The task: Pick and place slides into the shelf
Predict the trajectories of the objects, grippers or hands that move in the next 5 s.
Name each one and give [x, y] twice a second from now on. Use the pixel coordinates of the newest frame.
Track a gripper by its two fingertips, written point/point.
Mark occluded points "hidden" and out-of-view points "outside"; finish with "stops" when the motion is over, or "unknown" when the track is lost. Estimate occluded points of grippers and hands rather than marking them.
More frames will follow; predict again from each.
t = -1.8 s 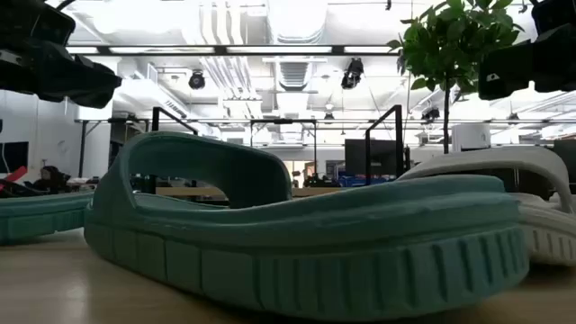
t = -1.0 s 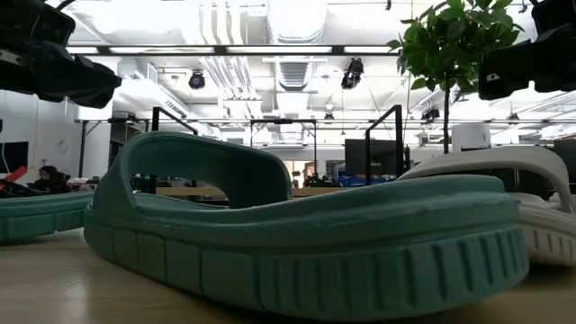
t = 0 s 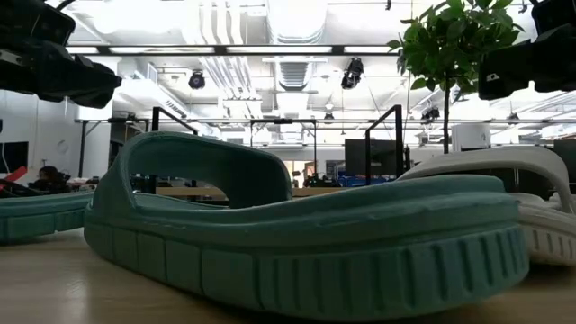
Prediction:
robot's left gripper: [115, 87]/[115, 87] [115, 87]/[115, 87] [115, 87]/[115, 87] [115, 87]/[115, 87] [115, 87]/[115, 87] [115, 87]/[115, 87] [115, 87]/[115, 87] [115, 87]/[115, 87] [115, 87]/[115, 87] [120, 56]/[120, 56] [117, 5]/[117, 5]
robot's right gripper: [485, 60]/[485, 60] [485, 60]/[485, 60] [485, 60]/[485, 60] [485, 60]/[485, 60] [485, 60]/[485, 60] [485, 60]/[485, 60] [485, 60]/[485, 60] [485, 59]/[485, 59] [485, 60]/[485, 60] [485, 58]/[485, 58] [472, 16]/[472, 16]

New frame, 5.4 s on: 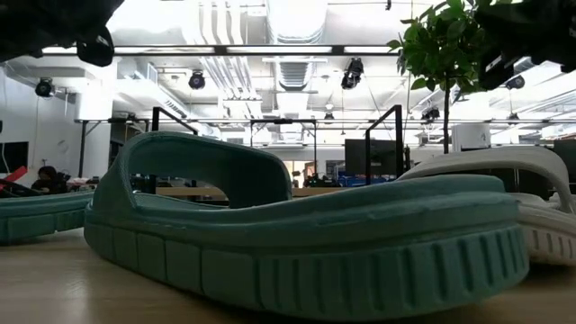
robot's right gripper: [474, 15]/[474, 15] outside outside outside outside outside/[494, 9] [525, 10]/[494, 35] [532, 97]/[509, 110] [517, 97]/[502, 120] [517, 121]/[507, 146] [521, 146]/[509, 172]

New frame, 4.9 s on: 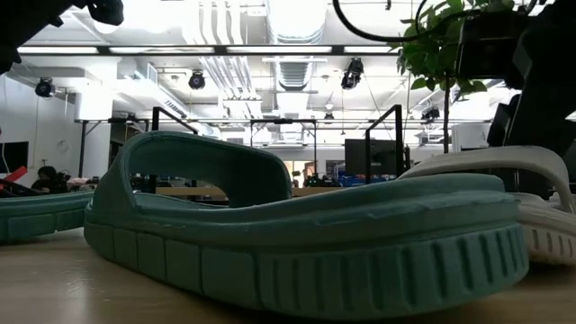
white slide sandal: [497, 203] [493, 205] [470, 203] [416, 146] [358, 54] [344, 8] [334, 5] [334, 13] [354, 10] [342, 0] [342, 2]
robot's right gripper: [513, 144]/[503, 168] [511, 159]/[500, 184] [491, 167]/[490, 168] [424, 98]/[424, 99] [373, 7]/[373, 7] outside outside outside outside outside outside

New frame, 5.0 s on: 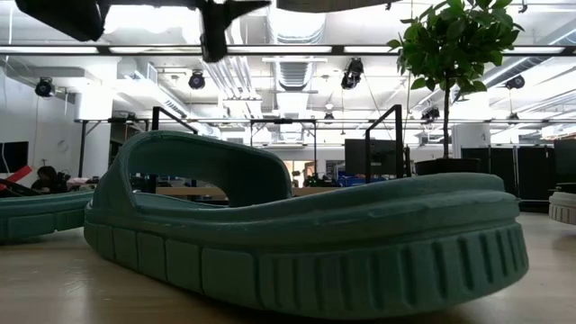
white slide sandal: [342, 2] [340, 1] [340, 1] [339, 1] [339, 2] [325, 13] [292, 36] [266, 62] [252, 73] [253, 54] [266, 24]
robot's left gripper: outside outside/[281, 1] outside/[293, 9] [290, 2]/[290, 4] [279, 9]/[279, 11] [268, 22]/[268, 24] [259, 33]/[259, 34] [236, 54]/[237, 55] [242, 94]/[243, 95] [234, 62]/[235, 63] [221, 1]/[222, 2]
robot's right gripper: outside outside outside outside outside outside outside outside outside outside outside/[367, 5]

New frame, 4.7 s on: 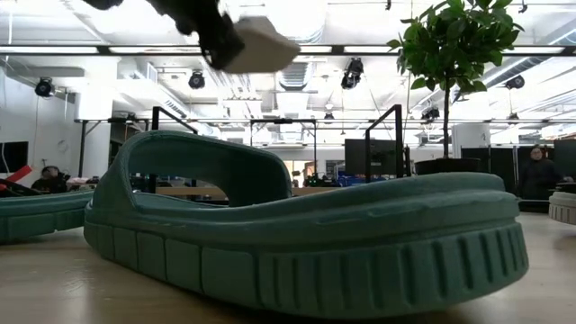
white slide sandal: [254, 46] [275, 10] [272, 7] [255, 17] [230, 39] [229, 62] [220, 110] [209, 153] [198, 163] [197, 168] [198, 171]
robot's left gripper: [228, 35]/[229, 36] outside outside outside [205, 10]/[206, 11] [210, 41]/[211, 42] [210, 95]/[210, 96] [202, 130]/[202, 131] [191, 138]/[191, 140] [187, 147]/[188, 150] [191, 170]/[194, 180]
robot's right gripper: outside [365, 5]/[367, 12] [365, 6]/[367, 13] [366, 10]/[368, 17] [367, 18]/[370, 24] outside outside stops

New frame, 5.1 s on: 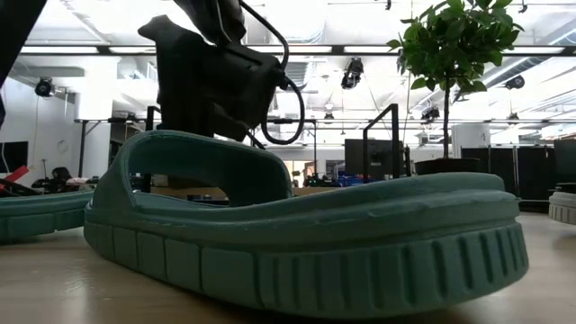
robot's left gripper: [189, 171]/[192, 183] [189, 160]/[189, 179] [196, 152]/[197, 167] [209, 130]/[211, 139] [277, 24]/[260, 13] outside outside outside outside [226, 10]/[226, 9] [230, 28]/[229, 28]
robot's right gripper: outside outside outside/[375, 3] outside/[376, 6] [379, 14]/[380, 20] [403, 11]/[399, 19] outside outside outside outside outside

